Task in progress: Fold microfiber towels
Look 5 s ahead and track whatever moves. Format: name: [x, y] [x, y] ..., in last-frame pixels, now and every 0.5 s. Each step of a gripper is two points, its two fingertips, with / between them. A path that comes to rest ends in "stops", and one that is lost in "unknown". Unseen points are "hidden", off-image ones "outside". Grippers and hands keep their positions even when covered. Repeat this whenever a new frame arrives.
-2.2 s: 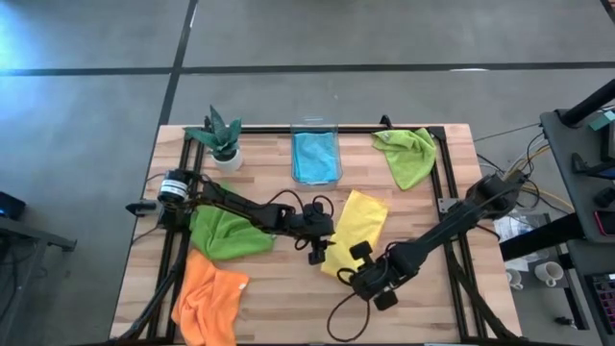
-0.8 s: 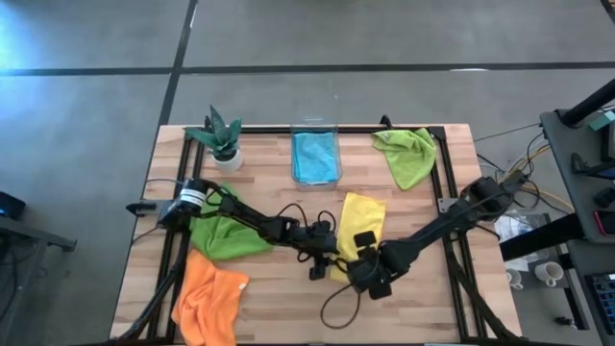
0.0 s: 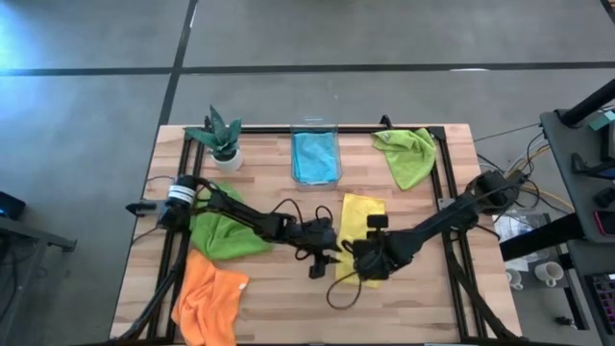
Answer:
yellow microfiber towel: [361, 240] [362, 259] [358, 264] [358, 264] [358, 264] [358, 264] [357, 260] [357, 259] [356, 256] [353, 253] [349, 239]
robot's left gripper: [341, 252]/[341, 261] [349, 249]/[349, 258] [339, 254]/[339, 262] [342, 228]/[344, 236] [339, 234]/[341, 242] [339, 232]/[341, 241] [328, 214]/[331, 222] [323, 213]/[327, 220] [322, 212]/[327, 220] [317, 212]/[320, 218] [326, 198]/[326, 198]
robot's right gripper: [368, 245]/[368, 240] [372, 273]/[370, 267] [382, 246]/[383, 239] [374, 227]/[376, 219] [369, 223]/[371, 215] [363, 218]/[364, 218] [360, 215]/[360, 213] [357, 216]/[356, 205] [356, 217]/[355, 208] [356, 211]/[356, 210] [355, 197]/[355, 196]

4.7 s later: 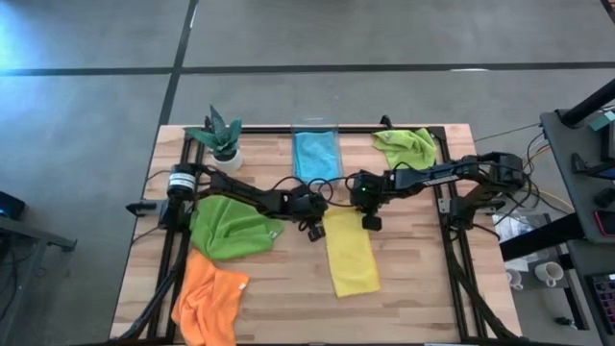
yellow microfiber towel: [351, 252] [348, 231] [350, 240] [352, 249] [353, 253] [353, 257] [352, 259] [349, 260] [352, 256] [354, 257] [342, 243]
robot's left gripper: [321, 212]/[321, 213] [326, 194]/[326, 194] [325, 213]/[325, 213] [330, 244]/[330, 244] [334, 265]/[334, 265] [337, 275]/[337, 275] [342, 273]/[339, 283] [332, 242]/[332, 253] [334, 246]/[333, 256] [305, 212]/[306, 224] [287, 215]/[288, 227]
robot's right gripper: [357, 209]/[357, 209] [358, 196]/[358, 196] [361, 212]/[361, 212] [366, 236]/[366, 236] [370, 252]/[369, 252] [370, 253]/[369, 250] [362, 252]/[358, 243] [356, 274]/[353, 265] [368, 266]/[365, 257] [361, 260]/[363, 245] [335, 246]/[342, 231]

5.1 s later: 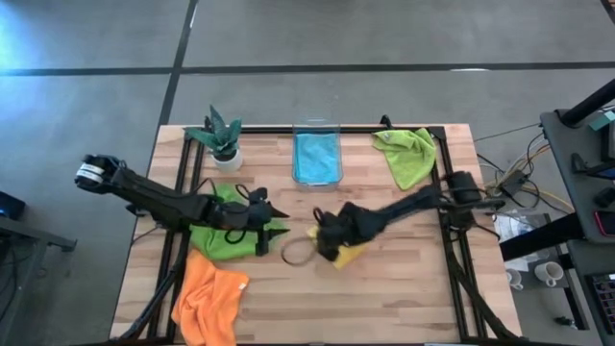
yellow microfiber towel: [338, 239] [333, 230] [336, 231] [339, 233] [339, 233] [336, 231] [332, 228] [324, 210] [311, 169] [299, 146] [300, 149]
robot's left gripper: [289, 217]/[290, 229] [303, 230]/[304, 241] [322, 239]/[322, 250] [325, 244]/[325, 255] [327, 239]/[328, 250] [308, 225]/[309, 237] [287, 211]/[290, 222] [277, 206]/[280, 216] [272, 205]/[275, 216] [271, 208]/[274, 219] [269, 210]/[272, 221]
robot's right gripper: [326, 237]/[335, 223] [341, 222]/[350, 208] [345, 227]/[356, 218] [347, 234]/[355, 227] [344, 234]/[347, 231] [348, 232]/[351, 229] [345, 231]/[347, 229] [332, 216]/[332, 216] [307, 178]/[307, 178] [288, 135]/[288, 135] [308, 144]/[308, 143]

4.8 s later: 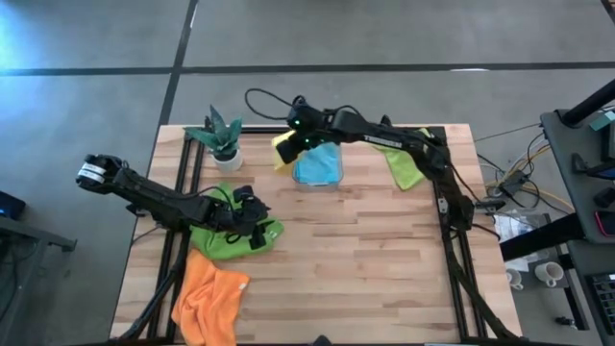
yellow microfiber towel: [293, 148] [309, 152] [315, 160] [318, 161] [319, 161] [320, 162] [322, 164] [325, 164] stops
robot's left gripper: [271, 210]/[274, 220] [268, 211]/[271, 221] [270, 213]/[273, 223] [270, 220]/[271, 231] stops
robot's right gripper: [290, 144]/[290, 144] [318, 146]/[318, 146] [323, 159]/[324, 159] [328, 161]/[333, 159] [316, 151]/[319, 149] [328, 155]/[328, 155] [329, 156]/[329, 156] [333, 159]/[333, 159] [324, 141]/[324, 141] [326, 161]/[326, 161] [316, 148]/[316, 148]

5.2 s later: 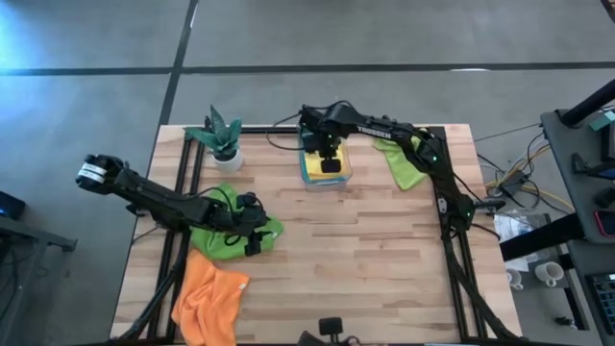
yellow microfiber towel: [326, 160] [322, 159] [322, 159] [317, 162] [308, 166] stops
light green microfiber towel: [408, 155] [408, 155] [408, 155] [408, 155] [408, 155] [408, 155] [408, 155] [408, 155] [408, 155] [397, 172] [381, 203]
clear plastic container: [324, 159] [322, 158] [320, 158] [315, 160] [307, 163] stops
folded blue towel: [324, 158] [321, 158] [320, 158] [316, 161] [309, 165] stops
robot's left gripper: [270, 220]/[272, 231] [270, 220]/[272, 231] [270, 220]/[272, 231] [270, 221]/[272, 231] [270, 221]/[272, 231] [270, 221]/[272, 231] [270, 220]/[272, 231] [271, 219]/[273, 229] [271, 219]/[272, 229] [282, 218]/[284, 229] [322, 251]/[320, 264]
robot's right gripper: [323, 156]/[323, 156] [326, 162]/[326, 162] [314, 159]/[314, 159] [309, 179]/[309, 179] [301, 173]/[301, 173] [340, 154]/[340, 154] [394, 183]/[396, 179] [398, 190]/[403, 187] [401, 188]/[405, 186] [395, 194]/[395, 194] [399, 255]/[399, 255]

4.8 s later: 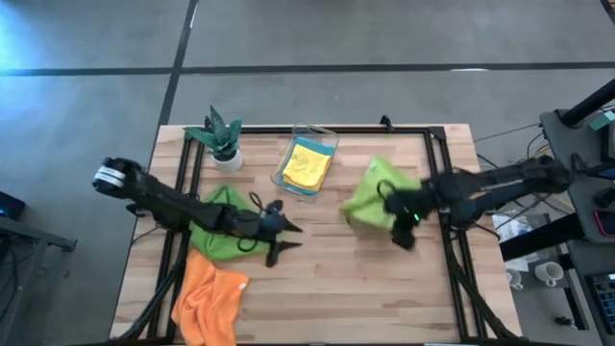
light green microfiber towel: [381, 196] [381, 214] [381, 232] [381, 232] [381, 232] [381, 232] [381, 232] [378, 234] [365, 253] [349, 260] [344, 237]
robot's left gripper: [303, 232]/[303, 244] [338, 260]/[335, 271] [338, 247]/[329, 250] [340, 246]/[332, 249] [348, 253]/[340, 255] [341, 250]/[333, 251] [342, 251]/[334, 252] [341, 247]/[340, 247] [329, 266]/[329, 266] [325, 259]/[325, 259] [303, 225]/[303, 225]
robot's right gripper: [391, 232]/[391, 232] [407, 274]/[407, 274] [412, 279]/[412, 279] [409, 277]/[409, 277] [409, 277]/[409, 277] [409, 277]/[409, 277] [408, 276]/[408, 276] [408, 276]/[408, 276] [404, 284]/[404, 284] [398, 269]/[398, 269] [390, 221]/[390, 221]

